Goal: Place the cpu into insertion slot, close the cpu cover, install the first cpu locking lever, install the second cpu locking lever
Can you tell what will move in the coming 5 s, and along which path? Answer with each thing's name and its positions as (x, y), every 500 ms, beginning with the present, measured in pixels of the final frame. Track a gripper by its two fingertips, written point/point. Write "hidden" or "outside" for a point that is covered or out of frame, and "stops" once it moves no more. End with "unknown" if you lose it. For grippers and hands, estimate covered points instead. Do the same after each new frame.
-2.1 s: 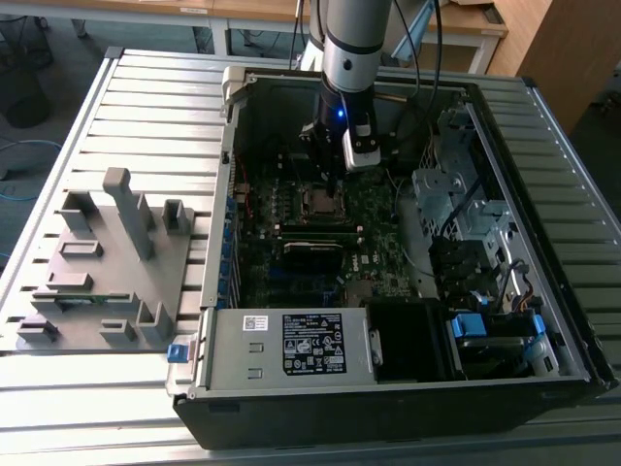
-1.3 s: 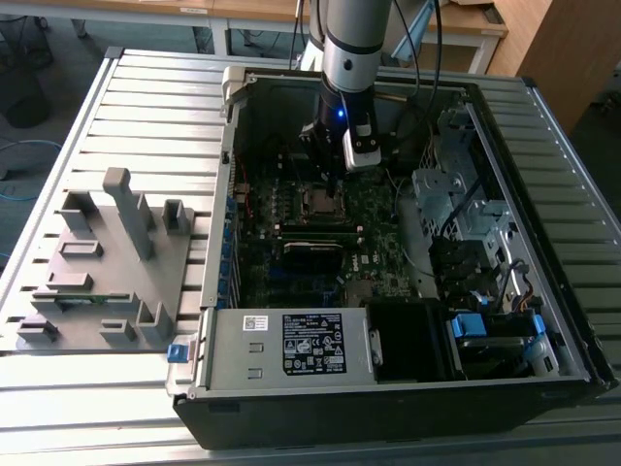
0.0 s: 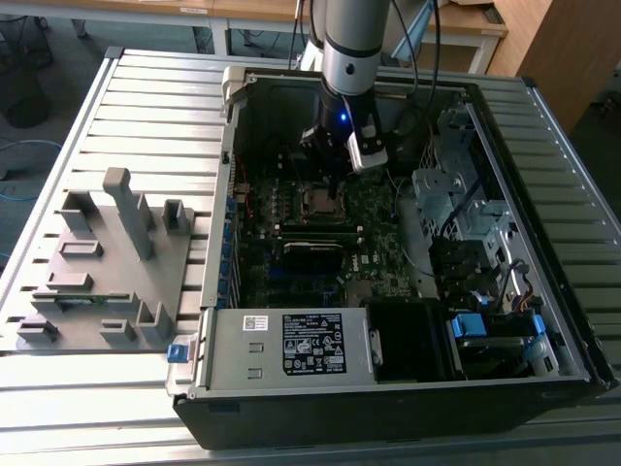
black robot gripper: (330, 199)/(335, 198) (329, 200)/(333, 199) (327, 201)/(331, 200) (327, 201)/(331, 200) (327, 202)/(331, 201) (326, 203)/(330, 202) (324, 203)/(328, 202) (320, 202)/(324, 201) (315, 202)/(319, 201) (310, 202)/(314, 201) (309, 202)/(313, 201)

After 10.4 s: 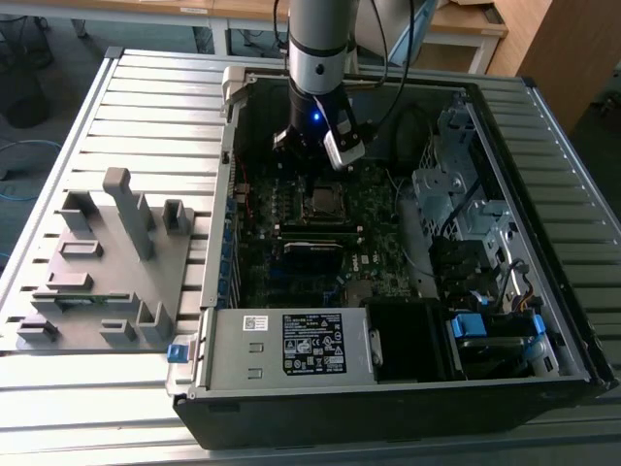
black robot gripper: (308, 196)/(311, 195) (312, 196)/(316, 195) (317, 196)/(321, 195) (321, 196)/(325, 195) (326, 196)/(330, 195) (326, 195)/(330, 194) (326, 194)/(330, 193) (326, 193)/(330, 192) (326, 191)/(330, 190) stops

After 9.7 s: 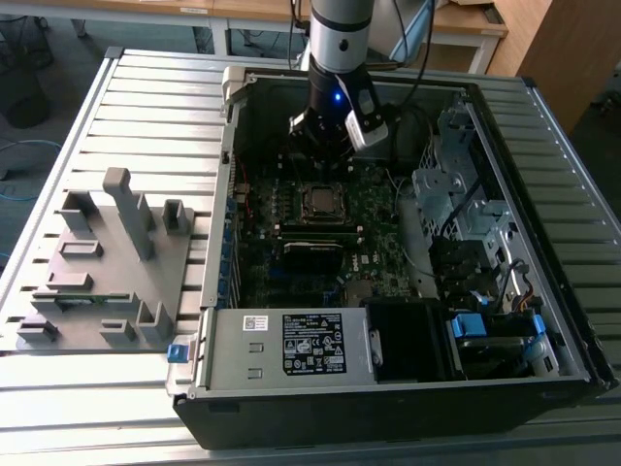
black robot gripper: (322, 180)/(326, 179) (318, 180)/(322, 179) (315, 180)/(319, 179) (311, 180)/(315, 179) (308, 180)/(312, 179) (305, 180)/(309, 179) (302, 180)/(306, 179) (299, 180)/(303, 179) (295, 180)/(299, 179) (292, 180)/(296, 179) (289, 180)/(293, 179)

